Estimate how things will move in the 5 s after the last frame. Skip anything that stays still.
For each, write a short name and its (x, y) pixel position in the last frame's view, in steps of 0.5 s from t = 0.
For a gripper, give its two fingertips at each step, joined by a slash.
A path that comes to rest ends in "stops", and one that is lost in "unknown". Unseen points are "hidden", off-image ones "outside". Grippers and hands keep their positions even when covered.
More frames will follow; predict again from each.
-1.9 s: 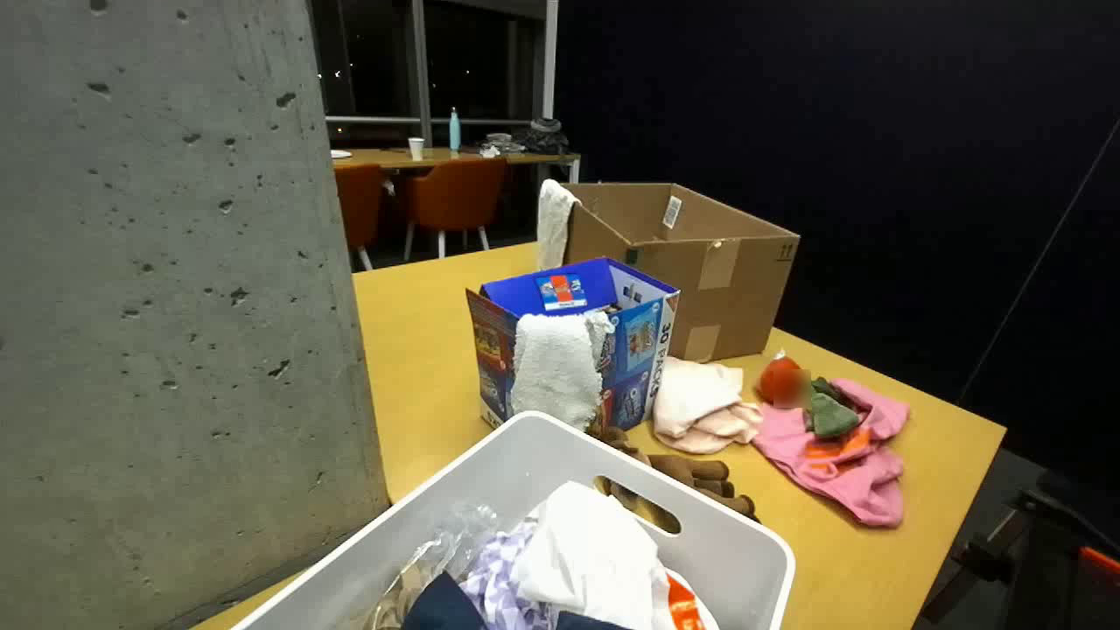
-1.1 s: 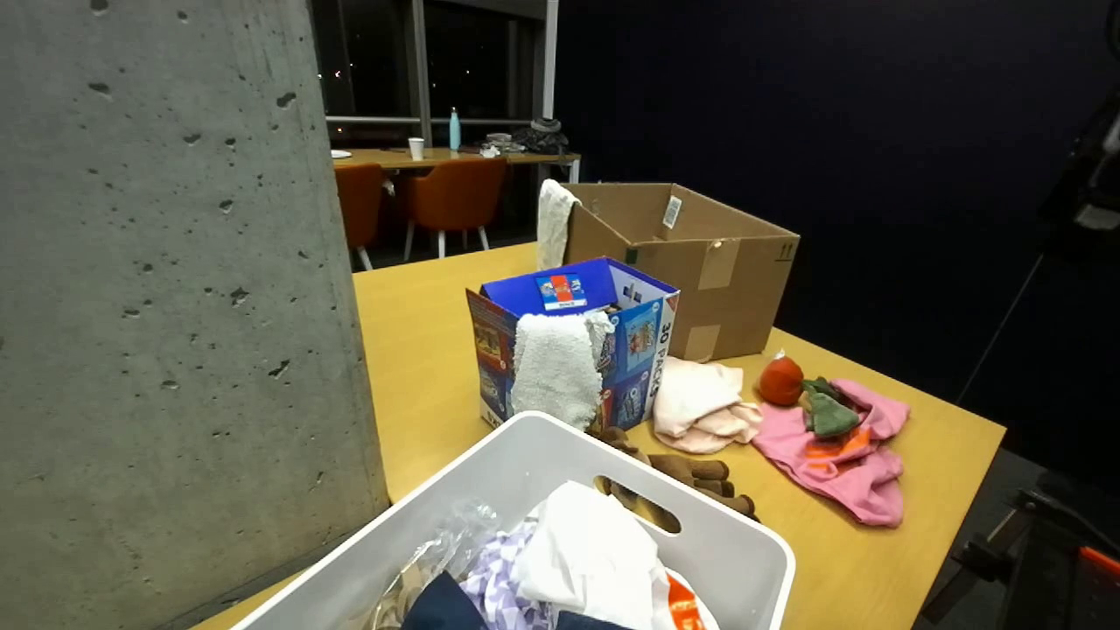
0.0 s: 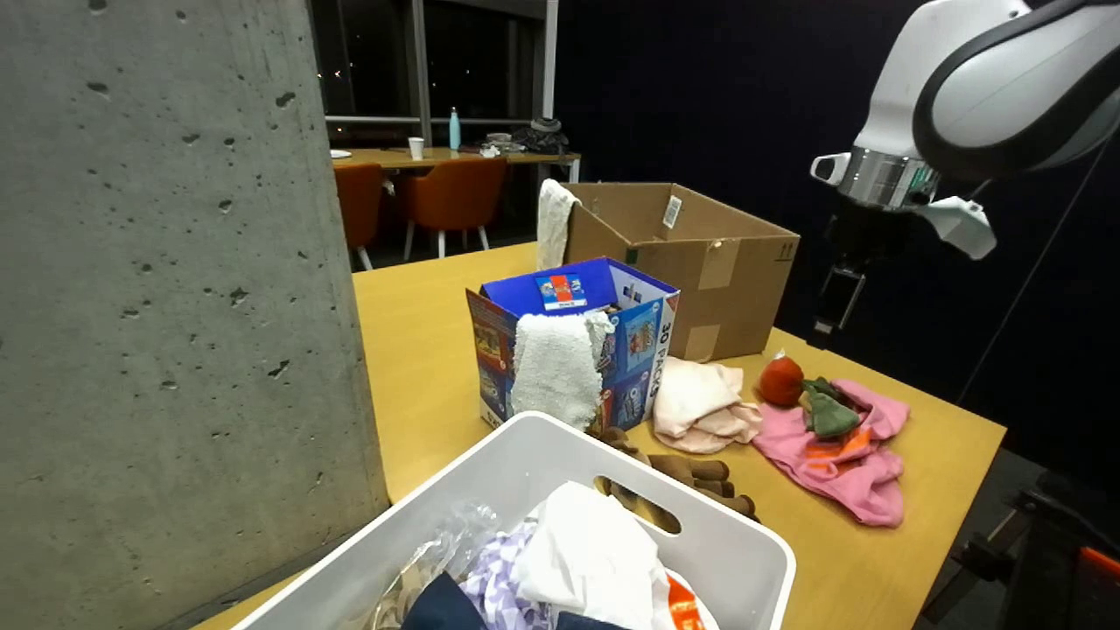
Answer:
pale peach cloth: (702, 406) (702, 406) (702, 406) (702, 406) (702, 406) (704, 407) (706, 407) (711, 416) (722, 451) (721, 473) (719, 478)
gripper: (828, 317)/(817, 345) (801, 334)/(790, 360) (789, 329)/(777, 355) (738, 354)/(725, 380) (726, 391)/(712, 416) (711, 406)/(700, 424) (708, 413)/(704, 417) (720, 408)/(717, 412) (737, 440)/(733, 446) (741, 434)/(725, 462) (761, 395)/(741, 437)

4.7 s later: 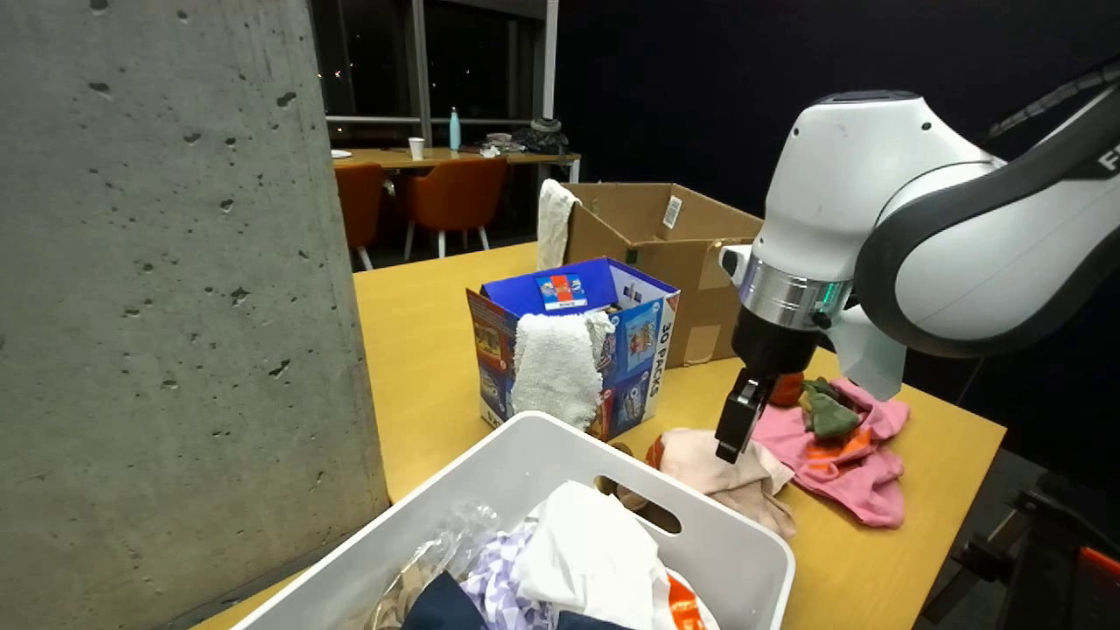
pale peach cloth: (719, 478) (719, 478) (719, 478) (718, 478) (714, 483) (711, 490) (719, 495) (736, 496) (761, 472) (762, 444) (735, 459)
gripper: (745, 419)/(726, 456) (769, 391)/(751, 431) (736, 415)/(726, 458) (703, 449)/(703, 492) (685, 469)/(690, 510) (689, 505)/(688, 552) (698, 513)/(694, 534) (718, 494)/(718, 496) (742, 462)/(742, 462) (750, 423)/(750, 423) (713, 454)/(713, 454)

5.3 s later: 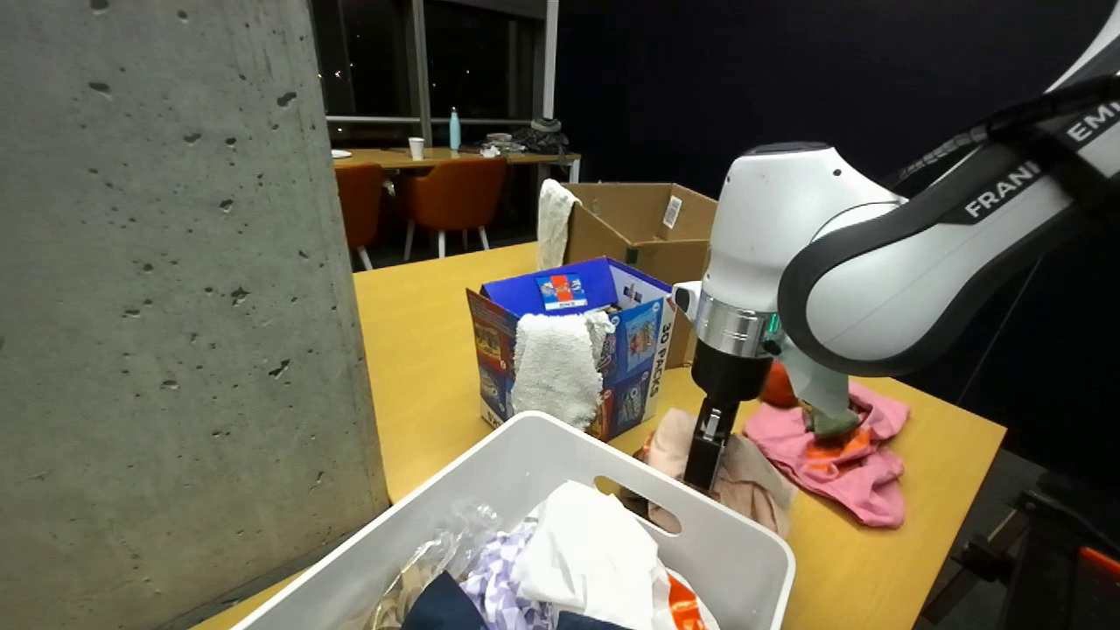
pale peach cloth: (717, 478) (720, 477) (723, 477) (724, 485) (722, 492) (715, 495) (710, 497) (707, 495) (707, 488) (728, 464) (771, 404)
brown plush animal: (672, 495) (672, 495) (672, 495) (672, 495) (672, 495) (669, 497) (667, 499) (668, 499) (673, 497) (692, 479) (721, 422)
gripper: (707, 462)/(703, 473) (731, 420)/(718, 455) (749, 410)/(732, 452) (734, 432)/(723, 477) (713, 456)/(707, 502) (693, 474)/(690, 522) (689, 482)/(687, 529) (685, 495)/(681, 525) (683, 499)/(681, 512) (706, 470)/(705, 473) (754, 409)/(752, 412)

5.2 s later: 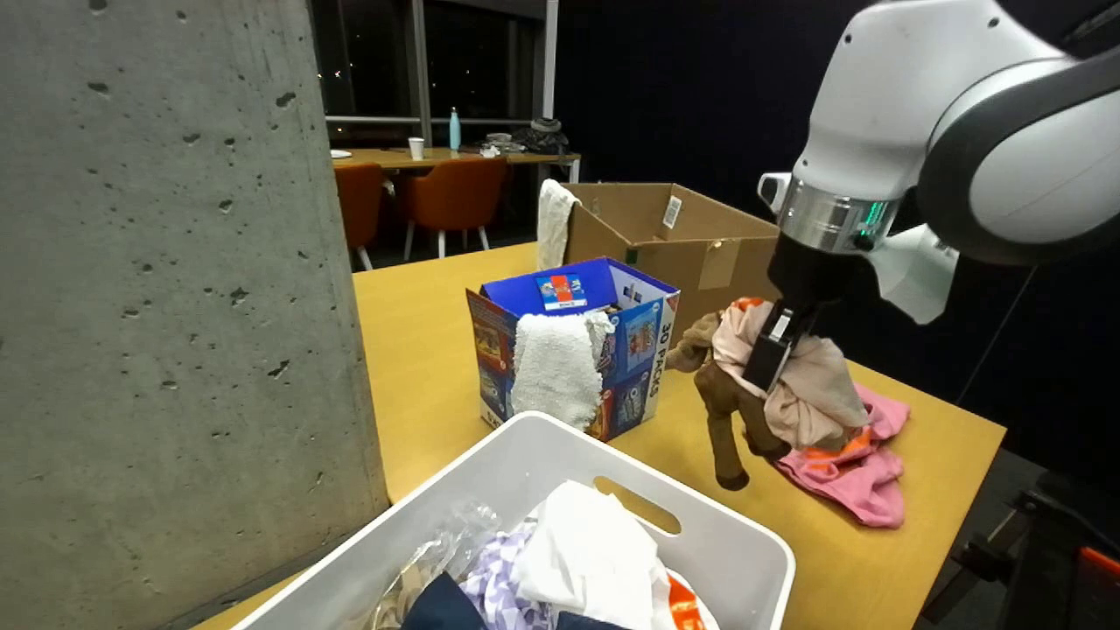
pale peach cloth: (789, 374) (742, 397) (695, 420) (649, 454) (609, 483) stops
brown plush animal: (733, 394) (683, 427) (632, 460) (595, 492) (563, 520) stops
gripper: (767, 374)/(765, 378) (758, 330)/(755, 335) (670, 406)/(668, 413) (601, 447)/(597, 461) (585, 360)/(564, 416) (643, 267)/(608, 328) (693, 279)/(656, 324) (686, 306)/(650, 347) (643, 315)/(608, 360) (609, 304)/(575, 350) (592, 311)/(568, 345)

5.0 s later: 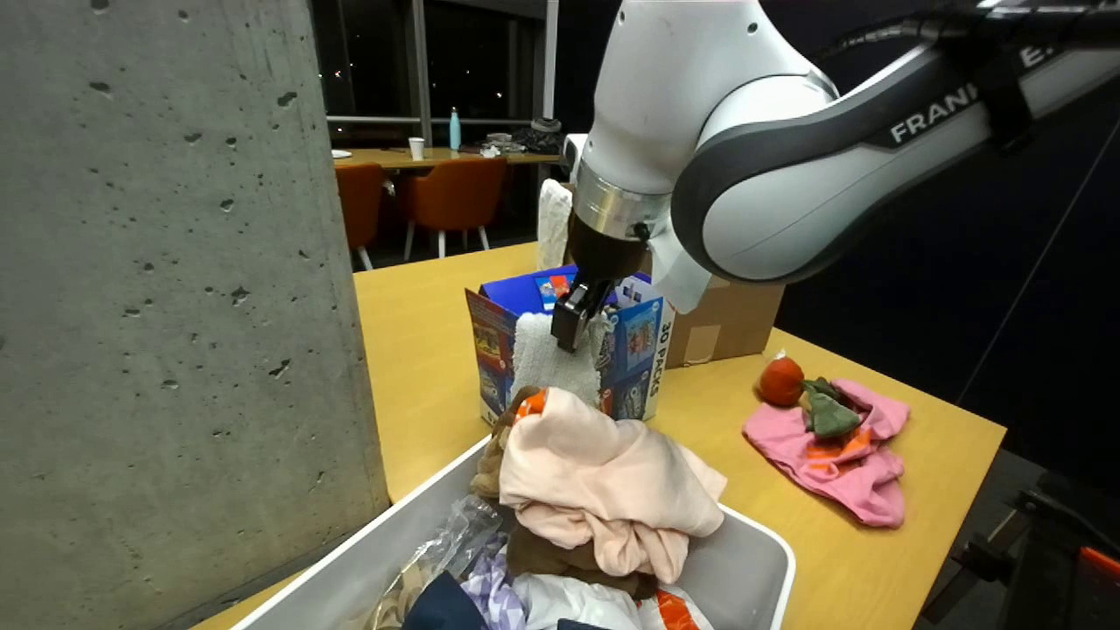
white terry towel: (558, 364) (552, 361) (565, 341) (631, 293) (736, 271) (832, 294) (837, 314) (836, 333) (827, 343) (800, 329) (785, 327)
gripper: (592, 311)/(568, 345) (571, 321)/(565, 330) (580, 305)/(576, 310) (652, 234)/(649, 238) (791, 223)/(787, 227) (903, 252)/(899, 253) (944, 265)/(940, 266) (932, 297)/(928, 298) (840, 271)/(836, 272) (802, 244)/(798, 246) (834, 258)/(831, 258)

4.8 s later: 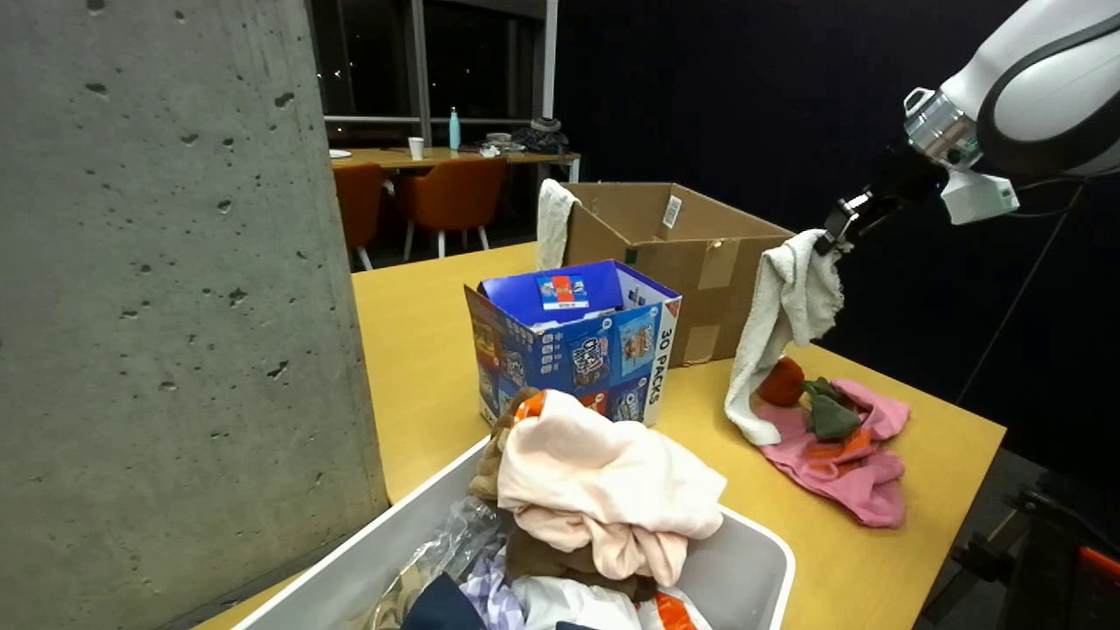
white terry towel: (784, 320) (788, 338) (791, 355) (789, 370) (782, 385) stops
gripper: (820, 248)/(817, 249) (840, 279)/(836, 279) (843, 321)/(840, 322) (849, 342)/(833, 346) (861, 302)/(830, 307) (823, 297)/(793, 302) (801, 330)/(772, 335) (816, 366)/(787, 371) (825, 363)/(794, 369) (796, 381)/(765, 387) (796, 390)/(768, 395)

